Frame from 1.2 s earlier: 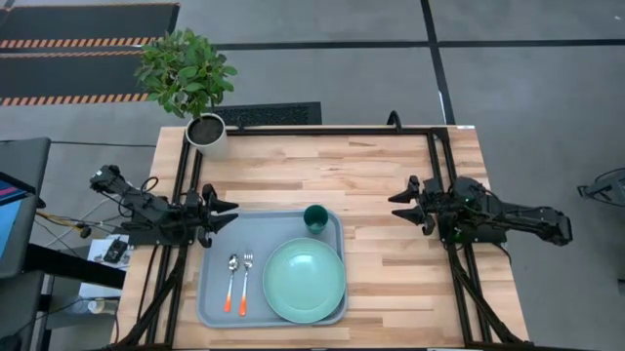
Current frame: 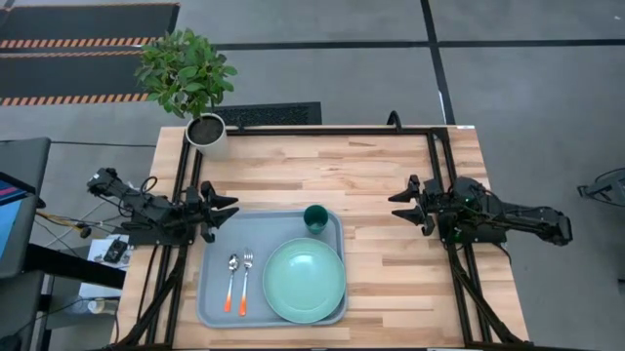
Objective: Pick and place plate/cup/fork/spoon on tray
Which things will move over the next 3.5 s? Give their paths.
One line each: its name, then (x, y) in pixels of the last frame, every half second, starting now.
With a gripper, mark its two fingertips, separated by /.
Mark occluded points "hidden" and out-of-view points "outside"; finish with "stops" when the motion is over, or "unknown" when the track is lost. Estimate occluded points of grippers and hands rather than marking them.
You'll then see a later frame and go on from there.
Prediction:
robot's left gripper: (239, 201)/(239, 209) (239, 224)/(236, 233) (242, 224)/(239, 234) (245, 210)/(243, 220) stops

